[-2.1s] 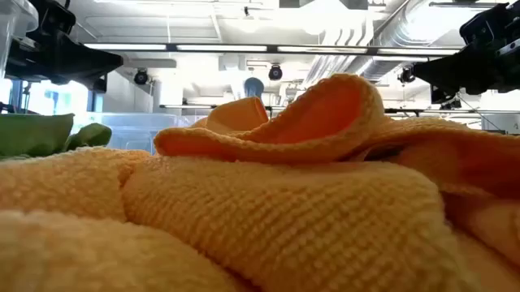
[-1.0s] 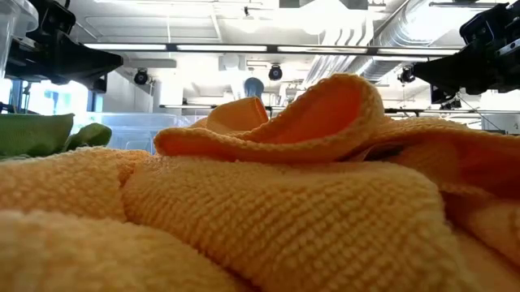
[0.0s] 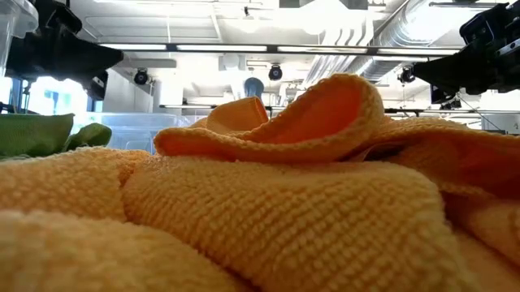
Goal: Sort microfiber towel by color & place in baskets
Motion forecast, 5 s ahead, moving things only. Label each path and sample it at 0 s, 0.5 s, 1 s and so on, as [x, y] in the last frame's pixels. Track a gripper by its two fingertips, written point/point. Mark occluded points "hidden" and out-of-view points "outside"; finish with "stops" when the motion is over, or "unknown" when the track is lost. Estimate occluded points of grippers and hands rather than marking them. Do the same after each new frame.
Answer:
green microfiber towel: [47, 140] [47, 140] [47, 140] [47, 140] [47, 140] [47, 140] [54, 125] [66, 101] [77, 76] hidden hidden
robot's left gripper: [121, 53]/[121, 53] outside [125, 11]/[125, 11] [94, 80]/[90, 77] [79, 113]/[72, 110] [51, 144]/[43, 142] [43, 165]/[39, 165] [26, 112]/[26, 112] outside outside outside

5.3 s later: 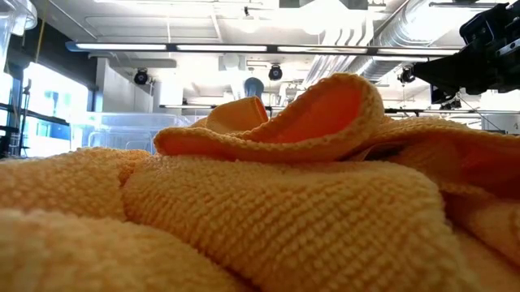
robot's left gripper: outside outside outside outside outside outside outside outside outside outside [83, 59]/[83, 59]
robot's right gripper: [412, 73]/[412, 73] [412, 73]/[412, 73] [412, 73]/[412, 73] [412, 73]/[412, 73] [412, 73]/[412, 73] [412, 73]/[412, 73] [412, 73]/[412, 73] [412, 73]/[412, 73] [411, 73]/[411, 73] [388, 23]/[388, 23] [326, 21]/[326, 21]

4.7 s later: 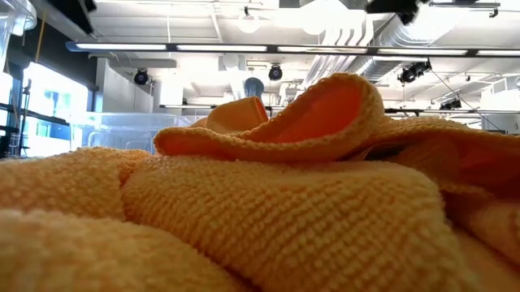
orange microfiber towel: [237, 126] [237, 126] [237, 126] [238, 126] [245, 122] [278, 97] [362, 73] [316, 68] [292, 62] [299, 55] [292, 58]
robot's left gripper: [90, 35]/[90, 35] [83, 66]/[83, 66] [85, 69]/[85, 69] [86, 69]/[86, 69] [92, 67]/[92, 67] [116, 43]/[116, 43] outside outside outside outside outside
robot's right gripper: [363, 13]/[363, 13] [309, 43]/[309, 44] [281, 105]/[285, 107] [262, 132]/[267, 134] [261, 147]/[262, 147] [295, 47]/[295, 47] [342, 5]/[342, 5] [312, 6]/[312, 6] outside outside outside

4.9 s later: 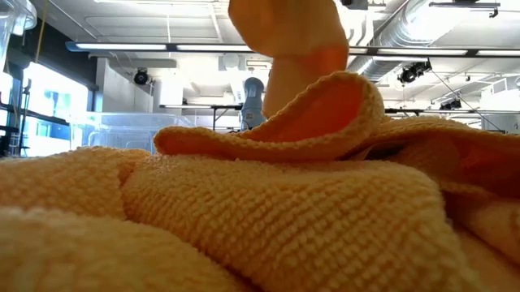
orange microfiber towel: [297, 57] [276, 62] [195, 39] [149, 75] [132, 112] [132, 121] [134, 126] [131, 140] [137, 152] stops
robot's left gripper: outside outside outside [171, 46]/[171, 46] [157, 102]/[157, 102] [150, 117]/[150, 117] [146, 118]/[149, 117] [152, 111]/[153, 111] [154, 103]/[157, 102] [161, 83]/[164, 81] [183, 53]/[183, 53]
robot's right gripper: outside outside/[342, 2] [371, 34]/[372, 43] [359, 54]/[363, 61] [348, 42]/[353, 50] [348, 42]/[354, 50] [350, 44]/[355, 52] [350, 44]/[355, 52] [350, 45]/[355, 53] [350, 45]/[355, 53] [358, 54]/[364, 61]

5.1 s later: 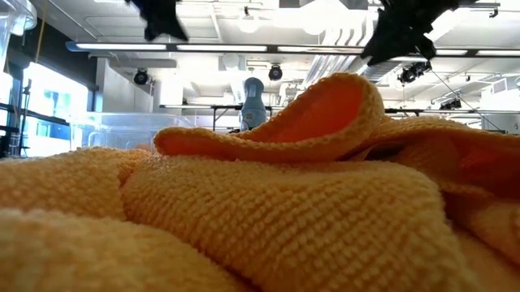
green microfiber towel: hidden hidden hidden hidden hidden hidden [239, 134] [227, 50] [93, 15] hidden hidden
robot's left gripper: [187, 41]/[187, 41] [219, 26]/[219, 26] [263, 33]/[263, 33] [293, 77]/[294, 75] [265, 131]/[267, 127] [255, 168]/[255, 169] [254, 109]/[254, 109] outside outside outside outside
robot's right gripper: [363, 60]/[369, 66] [388, 62]/[388, 62] [425, 80]/[425, 80] [431, 80]/[431, 80] [429, 80]/[429, 80] [427, 80]/[427, 80] [426, 80]/[426, 80] [426, 80]/[426, 80] [419, 77]/[419, 77] [415, 71]/[415, 71] [411, 59]/[411, 59]

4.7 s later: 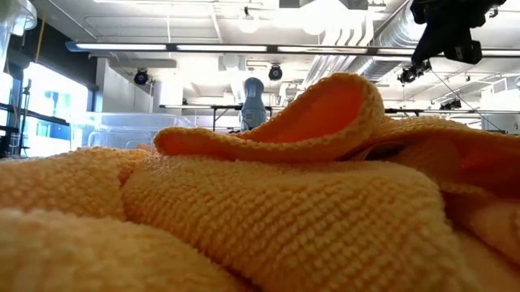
clear plastic bin: [8, 57] [8, 57] [8, 57] [15, 66] [22, 75] [26, 81] [26, 81] [26, 81] [21, 76] [14, 67] [13, 66]
robot's right gripper: [414, 62]/[414, 62] [412, 64]/[412, 64] [405, 52]/[405, 52] [411, 47]/[411, 47] [415, 44]/[415, 44] [415, 44]/[415, 44] [415, 44]/[415, 44] [415, 44]/[415, 44] [414, 43]/[414, 43] [409, 47]/[409, 47] [408, 54]/[408, 54]

